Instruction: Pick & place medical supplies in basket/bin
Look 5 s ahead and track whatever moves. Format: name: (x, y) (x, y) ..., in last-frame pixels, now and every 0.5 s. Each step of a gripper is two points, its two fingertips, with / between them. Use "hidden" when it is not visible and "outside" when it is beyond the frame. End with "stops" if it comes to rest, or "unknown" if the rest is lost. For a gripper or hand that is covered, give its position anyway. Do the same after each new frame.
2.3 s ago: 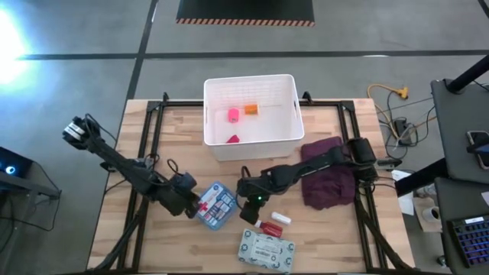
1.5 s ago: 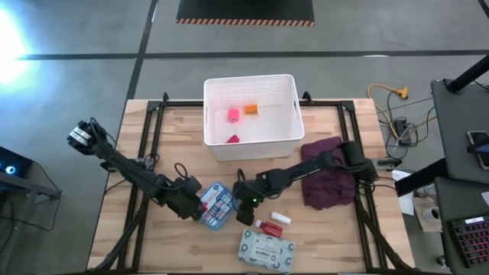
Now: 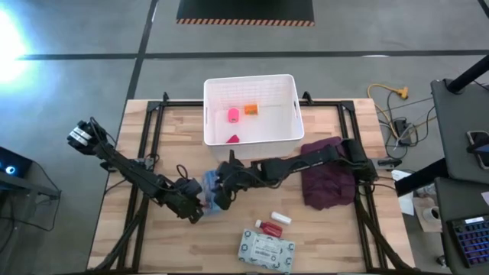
blue first aid kit: (213, 193) (209, 194) (211, 195) (217, 198) (222, 197) (223, 197) (220, 194) (217, 190) (222, 188) (232, 185) (233, 185)
robot's left gripper: (201, 202)/(203, 206) (201, 203)/(203, 206) (199, 201)/(202, 205) (200, 201)/(203, 204) (207, 203)/(209, 206) (207, 199)/(210, 202) (205, 199)/(207, 203) (205, 199)/(208, 202) (209, 198)/(211, 201) (215, 198)/(217, 202) (215, 190)/(218, 193)
robot's right gripper: (212, 191)/(215, 184) (206, 194)/(212, 184) (202, 201)/(206, 190) (195, 195)/(198, 184) (252, 202)/(257, 192) (243, 200)/(247, 191) (230, 193)/(233, 183) (218, 195)/(221, 186) (212, 190)/(217, 182) (242, 181)/(251, 174) (248, 179)/(255, 175)

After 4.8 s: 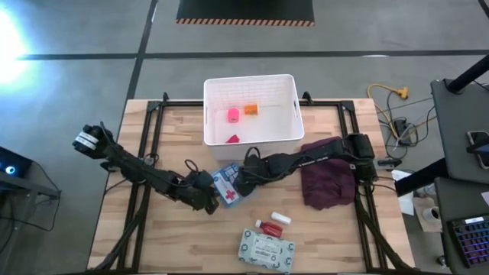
blue first aid kit: (233, 185) (232, 186) (232, 187) (231, 188) (227, 189) (222, 189) (222, 189) (225, 189) (228, 189) (231, 192) (235, 167)
robot's left gripper: (217, 191)/(219, 194) (212, 194)/(215, 198) (212, 196)/(214, 199) (212, 189)/(214, 192) (211, 194)/(214, 197) (210, 193)/(213, 196) (211, 194)/(213, 197) (213, 193)/(216, 197) (216, 192)/(218, 195) (215, 192)/(218, 196) (201, 180)/(204, 182)
robot's right gripper: (248, 181)/(255, 176) (244, 188)/(250, 184) (235, 187)/(241, 183) (252, 183)/(258, 178) (243, 183)/(249, 178) (225, 189)/(230, 184) (224, 190)/(230, 186) (223, 190)/(232, 185) (226, 192)/(235, 187) (227, 192)/(233, 188) (237, 185)/(240, 181)

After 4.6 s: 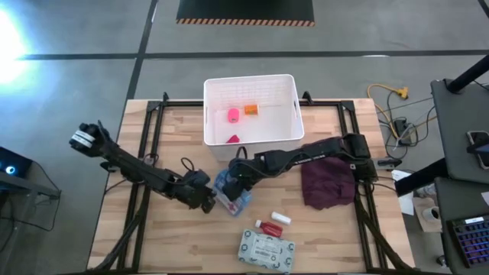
blue first aid kit: (231, 192) (235, 160) (239, 128) (240, 127) (243, 130) stops
small white tube: (281, 218) (281, 218) (281, 218) (281, 218) (281, 218) (281, 218) (281, 218) hidden (263, 155) (259, 108) hidden
robot's left gripper: (213, 191)/(216, 195) (200, 178)/(203, 181) (202, 175)/(205, 177) (202, 177)/(205, 179) (202, 177)/(205, 180) (202, 180)/(205, 182) (202, 180)/(204, 183) (201, 181)/(204, 183) (201, 182)/(204, 184) (203, 182)/(206, 184) (218, 194)/(219, 199)
robot's right gripper: (229, 193)/(234, 189) (237, 177)/(240, 174) (243, 112)/(248, 112) (247, 110)/(259, 106) (286, 177)/(292, 164) (290, 219)/(293, 207) (282, 224)/(284, 213) (275, 215)/(276, 211) (260, 150)/(261, 149) (251, 114)/(256, 107) (262, 144)/(264, 130)

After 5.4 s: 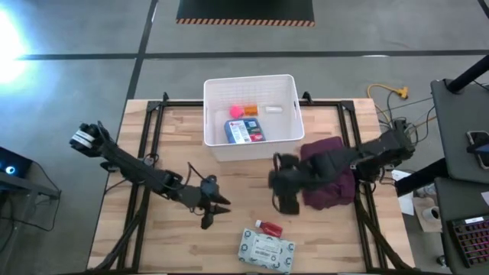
red bottle with white cap: (270, 228) (270, 228) (264, 204) (259, 180) (254, 156) hidden (283, 131) stops
grey patterned box: (267, 251) (267, 251) (266, 252) (266, 252) (266, 253) (266, 253) (266, 253) (266, 253) (266, 253) (266, 253) (248, 228)
robot's left gripper: (230, 203)/(230, 209) (226, 208)/(226, 214) (222, 211)/(222, 217) (221, 211)/(221, 216) (220, 209)/(220, 215) (220, 203)/(221, 208) (221, 202)/(222, 207) (222, 203)/(223, 208) (222, 203)/(223, 208) (219, 206)/(220, 212) (216, 206)/(217, 211)
robot's right gripper: (276, 195)/(277, 183) (272, 231)/(274, 220) (269, 236)/(272, 225) (264, 220)/(266, 211) (252, 161)/(256, 154) (257, 107)/(265, 100) (261, 149)/(269, 133) (281, 235)/(290, 222) (284, 271)/(290, 265) outside (258, 237)/(259, 237)

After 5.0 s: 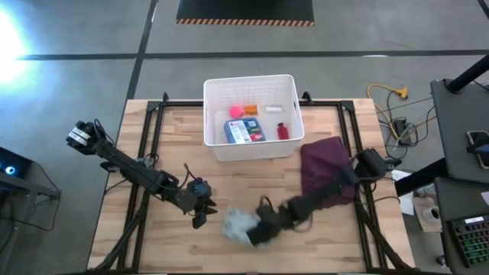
grey patterned box: (248, 228) (228, 183) (228, 183) (231, 188) (240, 205) (240, 208) (238, 208) (232, 209) (226, 211) stops
robot's left gripper: (216, 206)/(217, 211) (209, 191)/(212, 195) (201, 170)/(205, 172) (210, 180)/(214, 182) (210, 175)/(214, 178) (213, 200)/(214, 200) (218, 212)/(218, 212) stops
robot's right gripper: (258, 237)/(259, 237) (238, 207)/(238, 206) (245, 180)/(246, 179) (246, 178)/(247, 178) (247, 210)/(247, 209) (248, 203)/(249, 202) (256, 198)/(257, 197) (239, 207)/(240, 206) (227, 214)/(229, 211) (220, 211)/(225, 203) (242, 221)/(251, 215)

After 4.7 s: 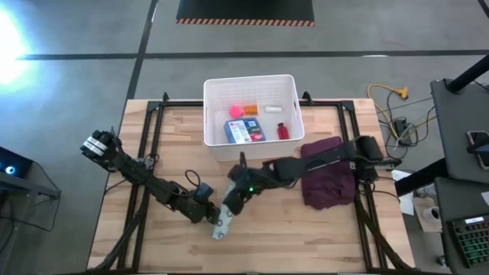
grey patterned box: (225, 210) (224, 212) (224, 213) (224, 213) (223, 212) (221, 213) (218, 214) (218, 216) (223, 217) (227, 218) (234, 174)
robot's left gripper: (219, 210)/(219, 210) (219, 210)/(219, 210) (218, 210)/(218, 210) (215, 216)/(215, 216) (209, 212)/(209, 212) (211, 212)/(211, 212) (213, 210)/(213, 210) (216, 211)/(216, 211) (220, 210)/(220, 210) (219, 209)/(219, 209) (200, 184)/(200, 184)
robot's right gripper: (224, 206)/(230, 198) (233, 224)/(242, 220) (226, 215)/(238, 215) (231, 213)/(244, 212) (245, 209)/(257, 206) (234, 204)/(240, 202) (219, 206)/(226, 203) (216, 210)/(226, 206) (219, 211)/(231, 208) (224, 210)/(230, 208) (228, 179)/(233, 177)

